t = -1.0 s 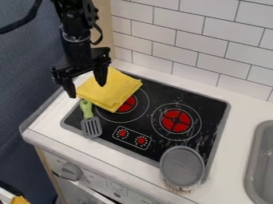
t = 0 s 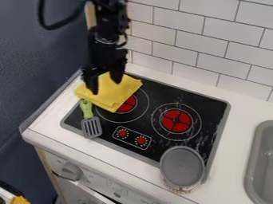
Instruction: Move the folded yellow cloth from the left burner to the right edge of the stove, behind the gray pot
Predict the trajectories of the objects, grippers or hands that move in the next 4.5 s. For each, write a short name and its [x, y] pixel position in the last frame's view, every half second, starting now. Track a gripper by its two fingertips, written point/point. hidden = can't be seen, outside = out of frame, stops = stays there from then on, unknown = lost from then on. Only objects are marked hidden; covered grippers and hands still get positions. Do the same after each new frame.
folded yellow cloth: [109, 89] [109, 89] [110, 89] [114, 91] [131, 93] [173, 100] [202, 111] [213, 118] [214, 116] [212, 134]
black robot gripper: [95, 94]/[118, 83] [102, 95]/[122, 82] [108, 97]/[126, 83] [114, 100]/[131, 85] [134, 103]/[150, 89] [173, 112]/[193, 98] [203, 125]/[228, 113] [216, 130]/[244, 120] [224, 114]/[255, 103] [228, 101]/[264, 91]

